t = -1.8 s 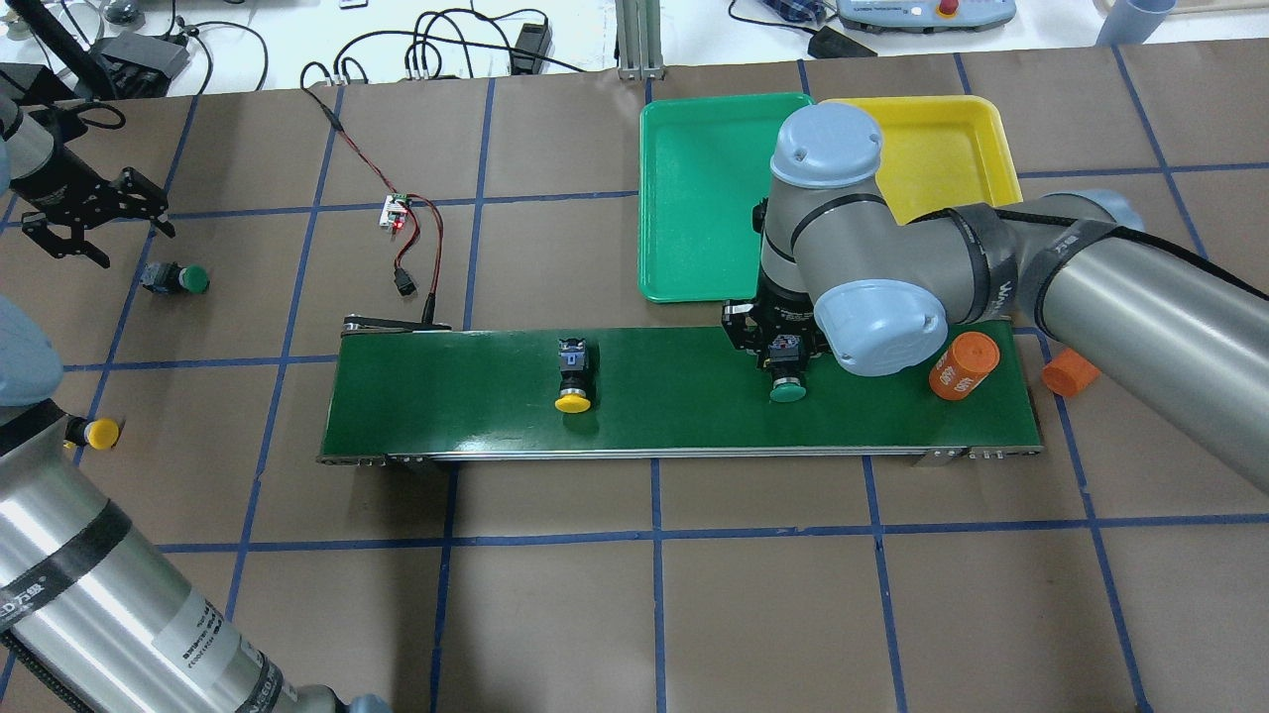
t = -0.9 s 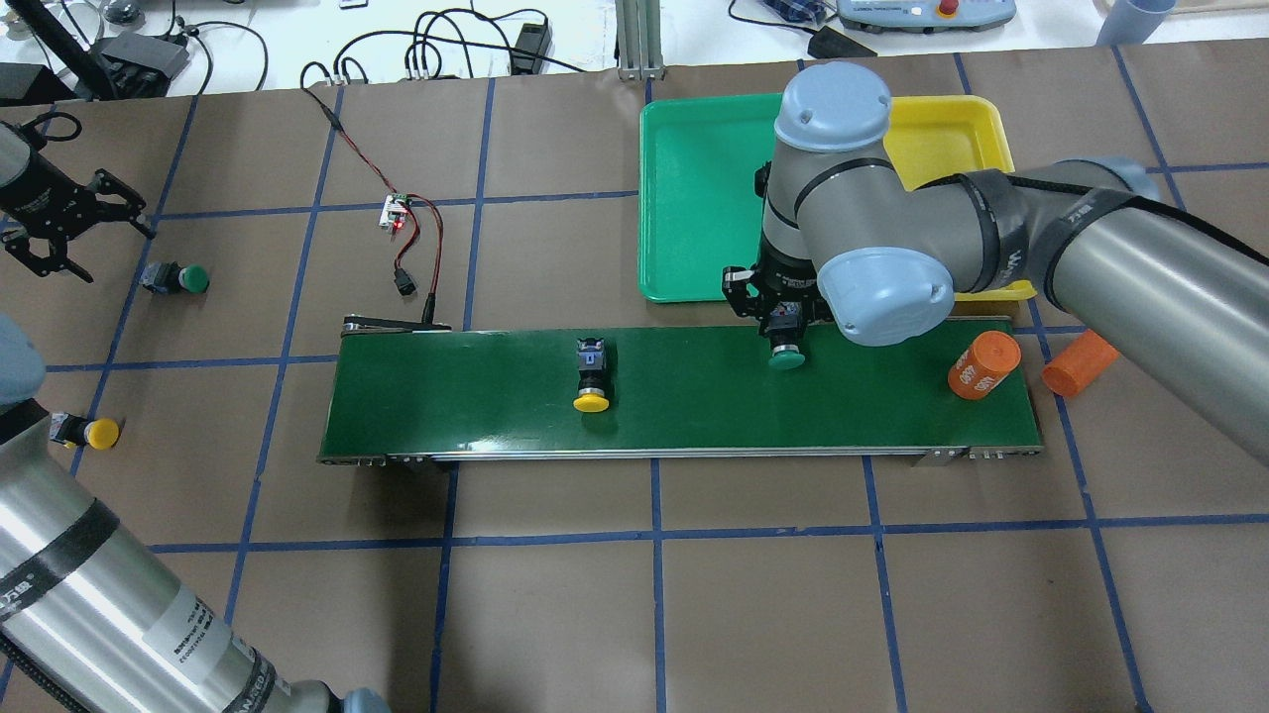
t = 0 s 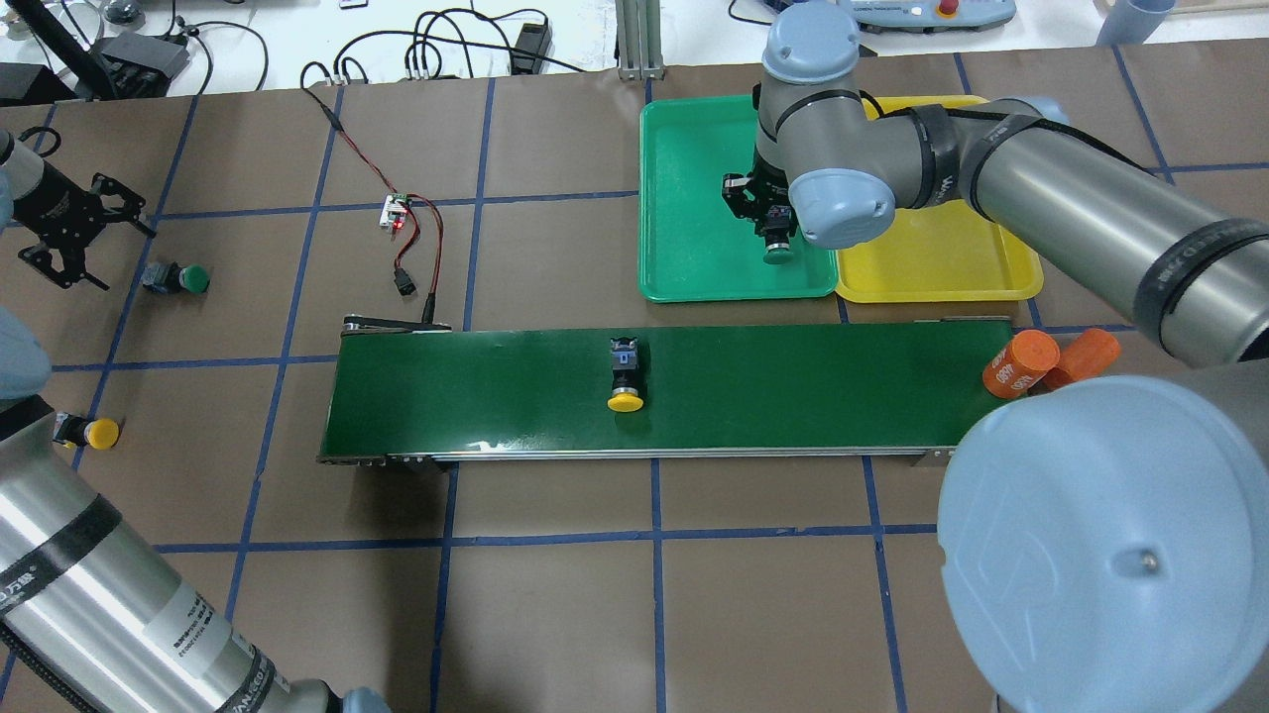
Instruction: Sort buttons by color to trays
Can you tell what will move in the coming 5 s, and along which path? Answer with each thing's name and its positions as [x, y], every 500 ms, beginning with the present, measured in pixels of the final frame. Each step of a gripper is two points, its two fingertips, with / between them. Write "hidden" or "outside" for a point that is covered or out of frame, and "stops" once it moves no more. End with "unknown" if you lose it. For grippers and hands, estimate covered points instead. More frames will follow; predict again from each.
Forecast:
yellow push button: [625, 374] [639, 374] [654, 374] [669, 374] [685, 374] [700, 374] [713, 374] [730, 374] [748, 374] [759, 365] [830, 294]
green push button: [177, 279] [177, 279] [176, 280] [173, 283] [170, 285] [176, 285] [194, 279] [237, 288] [308, 315] [344, 330] [367, 348]
orange cylinder with white lettering: [1021, 362] [1044, 379] [1085, 455] stops
robot's left gripper: [105, 285]/[148, 237] [109, 289]/[151, 241] [112, 290]/[152, 241] [133, 308]/[170, 259] [140, 316]/[176, 266] [149, 299]/[165, 276] [165, 286]/[191, 265] [242, 285]/[273, 271] [302, 313]/[335, 303] [332, 316]/[364, 308] [367, 340]/[399, 335]
robot's right gripper: [762, 225]/[792, 227] [750, 217]/[811, 221] [761, 207]/[834, 213] [788, 234]/[868, 242] [809, 266]/[897, 276] [785, 292]/[873, 300] [727, 326]/[809, 333] [702, 340]/[781, 349] [710, 357]/[778, 365] [740, 365]/[767, 368] [806, 290]/[834, 293]

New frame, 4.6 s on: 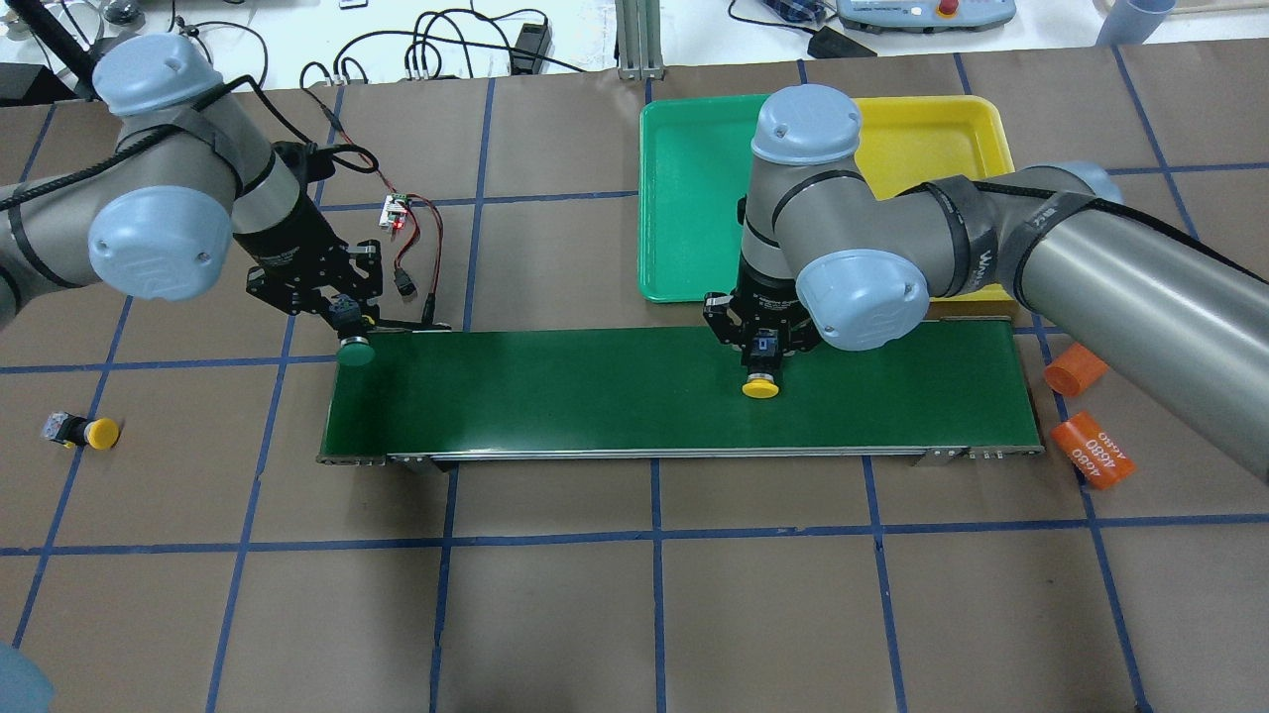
yellow push button: [761, 362] [846, 278] [943, 241] [991, 222] [970, 219] stops
green push button: [351, 333] [371, 351] [390, 364] [425, 372] [441, 372] [454, 370] [472, 370] [489, 370] [503, 370] [520, 370] [537, 370]
robot's left gripper: [342, 324]/[375, 316] [370, 342]/[402, 339] [397, 356]/[429, 355] [409, 358]/[446, 357] [346, 334]/[421, 329] [117, 310]/[201, 295] outside/[68, 317] outside/[61, 330] [9, 401]/[58, 342] [14, 429]/[57, 367] [33, 446]/[71, 383]
robot's right gripper: [746, 360]/[773, 363] [830, 271]/[858, 274] [963, 226]/[990, 228] [980, 215]/[1006, 215] [956, 208]/[1006, 209] [971, 204]/[1054, 205] [1007, 230]/[1109, 232] [1009, 279]/[1115, 282] [1001, 290]/[1104, 293] stops

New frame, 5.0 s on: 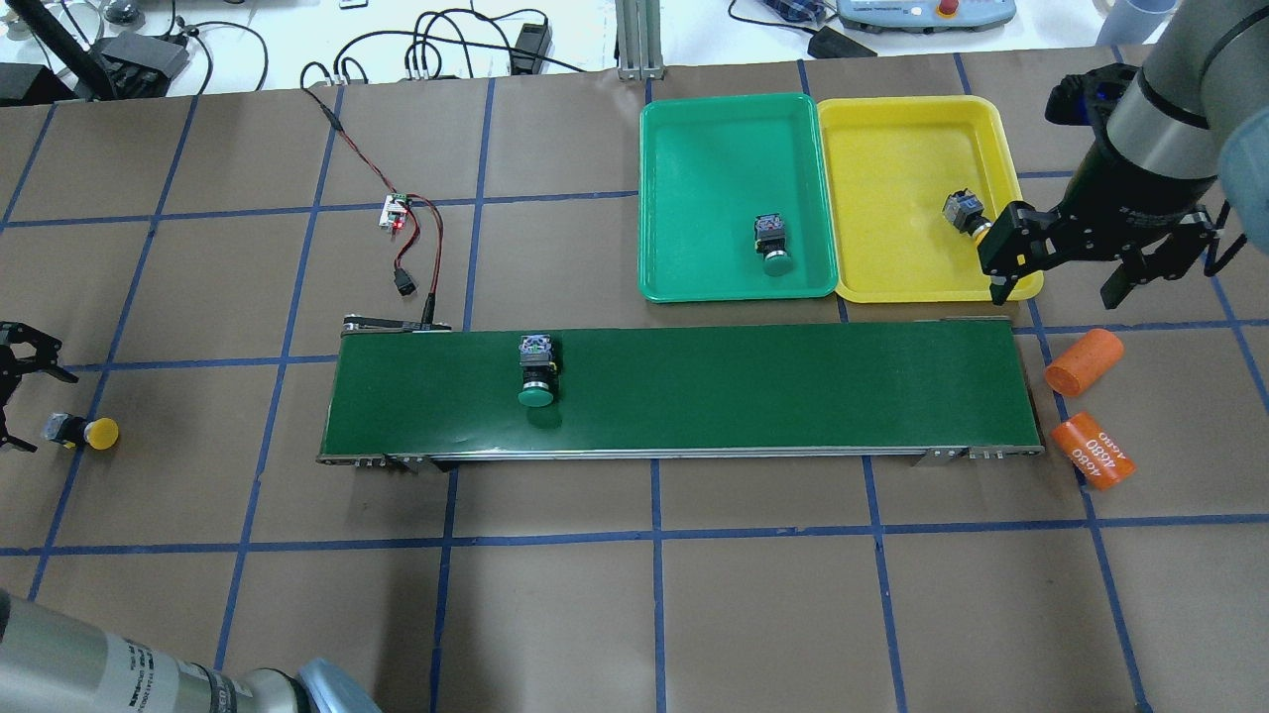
green push button: [537, 370] [549, 370] [561, 370] [578, 370] [596, 370] [611, 370] [625, 369] [640, 368] [655, 368] [671, 368] [684, 368]
yellow push button: [83, 432] [83, 432] [83, 429] [76, 403] [70, 378] [164, 349] [263, 321] [352, 308] [402, 346] [428, 375] [444, 376]
robot's left gripper: [33, 446]/[71, 383] [42, 473]/[77, 409] [52, 471]/[82, 415] [55, 436]/[69, 408] [51, 387]/[71, 360] [130, 322]/[159, 302] [236, 287]/[269, 275] [343, 292]/[375, 286] [392, 329]/[423, 325] [413, 362]/[446, 359] [375, 321]/[451, 314]
robot's right gripper: [1000, 295]/[1103, 298] [999, 305]/[1101, 309] [993, 311]/[1094, 315] [938, 323]/[1035, 320] [918, 331]/[1013, 327] [899, 326]/[991, 328] [845, 322]/[935, 330] [801, 325]/[889, 332] [796, 325]/[884, 332] [767, 319]/[853, 326] [724, 327]/[805, 337]

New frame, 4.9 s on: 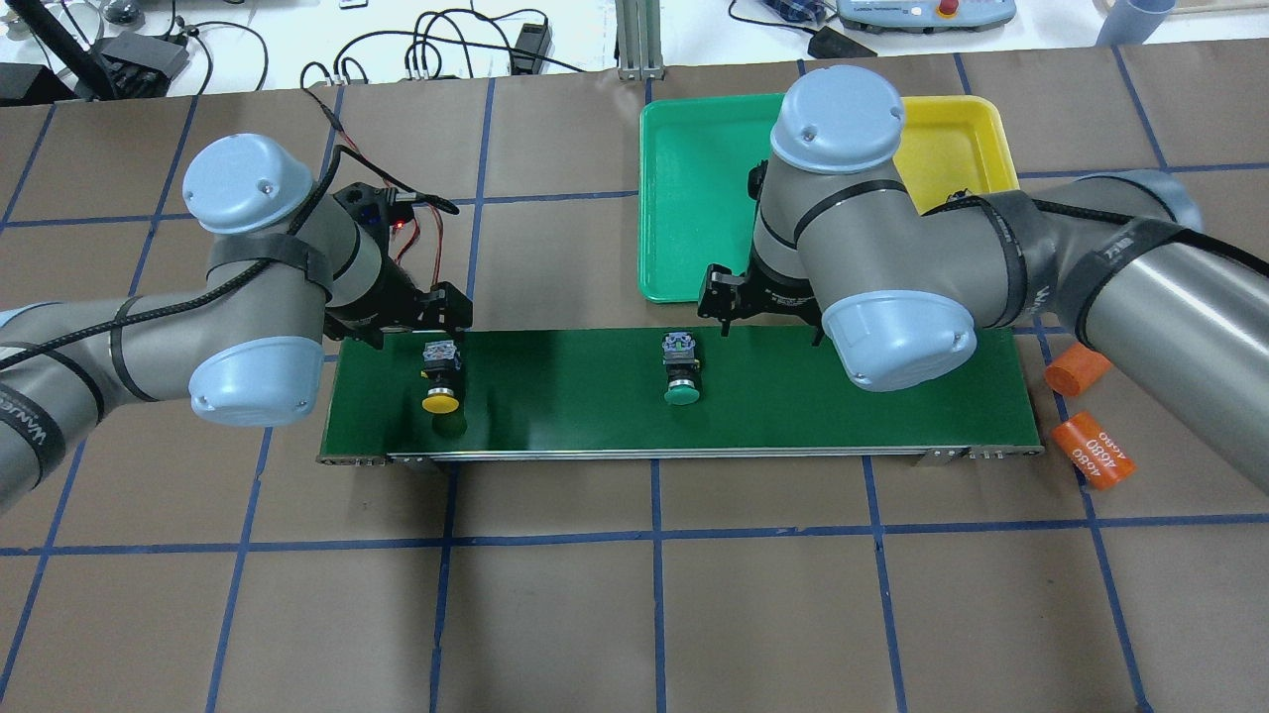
green push button: [680, 368] [695, 368] [711, 368] [726, 358] [739, 324] [751, 260] [747, 193] [728, 204] stops
yellow push button: [440, 376] [455, 376] [470, 376] [484, 376] [497, 376] [512, 376] [525, 376] [542, 375] [558, 374] [572, 374] [588, 374]
robot's left gripper: [388, 342]/[458, 335] [323, 258]/[414, 248] [296, 221]/[396, 211] [278, 192]/[380, 182] [265, 173]/[368, 166] [263, 175]/[366, 169] [265, 175]/[367, 168] [258, 167]/[361, 160] [248, 178]/[356, 168] [255, 189]/[362, 177] [244, 202]/[354, 190]
robot's right gripper: [734, 328]/[817, 336] [702, 340]/[781, 349] [686, 355]/[761, 362] [703, 357]/[757, 361] [722, 343]/[756, 346] [739, 254]/[774, 257] [733, 171]/[765, 172] [726, 174]/[758, 175] [731, 164]/[799, 168] [757, 163]/[833, 167] [765, 189]/[846, 194]

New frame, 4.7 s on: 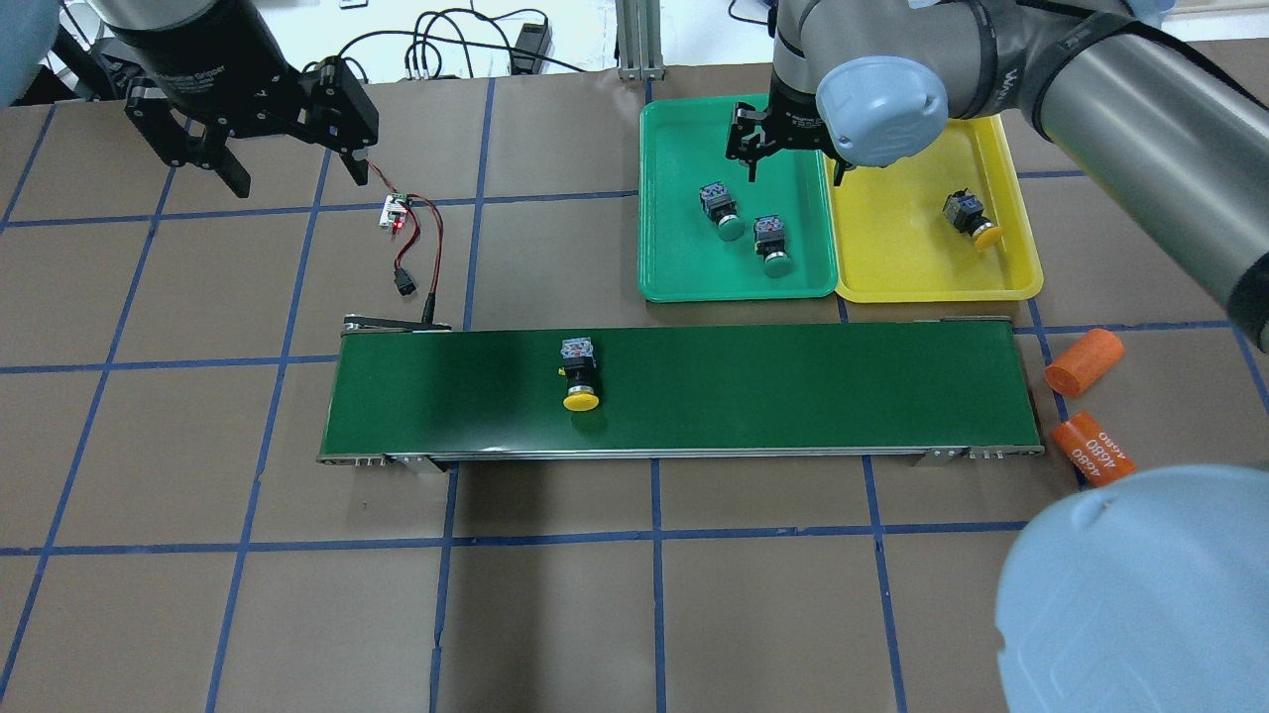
yellow push button: [579, 374] [596, 374] [613, 374] [626, 374] [644, 374] [661, 373] [673, 372] [693, 374] [715, 365] [795, 305] [876, 245]
robot's left gripper: [251, 193]/[359, 181] [246, 215]/[355, 203] [260, 244]/[367, 234] [259, 230]/[365, 219] [258, 226]/[363, 215] stops
robot's right gripper: [758, 177]/[837, 180] [774, 201]/[856, 206] [785, 217]/[872, 227] [759, 233]/[843, 244] [702, 259]/[782, 272] [668, 286]/[745, 301] [651, 331]/[726, 345] [655, 363]/[729, 376] [681, 369]/[721, 376] [724, 307]/[757, 313] [866, 230]/[900, 234]

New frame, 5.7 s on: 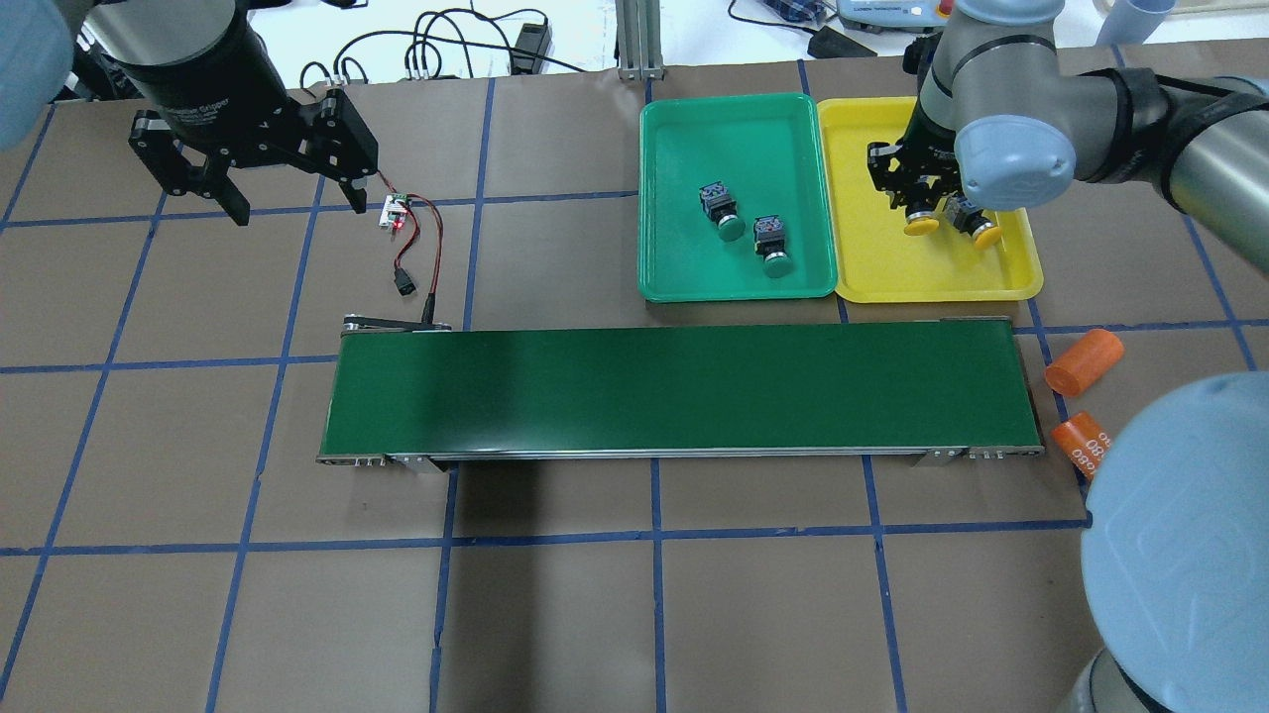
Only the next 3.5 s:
yellow push button: [918, 204] [933, 212] [922, 230] [922, 230] [922, 230] hidden hidden hidden
robot's left gripper: [254, 219]/[360, 207] [257, 217]/[362, 206] [255, 210]/[360, 199] [251, 198]/[357, 186] stops
robot's right gripper: [900, 199]/[932, 200] [919, 203]/[952, 203] [909, 197]/[986, 197] [940, 212]/[1039, 219] [949, 257]/[1066, 271] [895, 283]/[1011, 289] [905, 293]/[1021, 300] [908, 294]/[1024, 302]

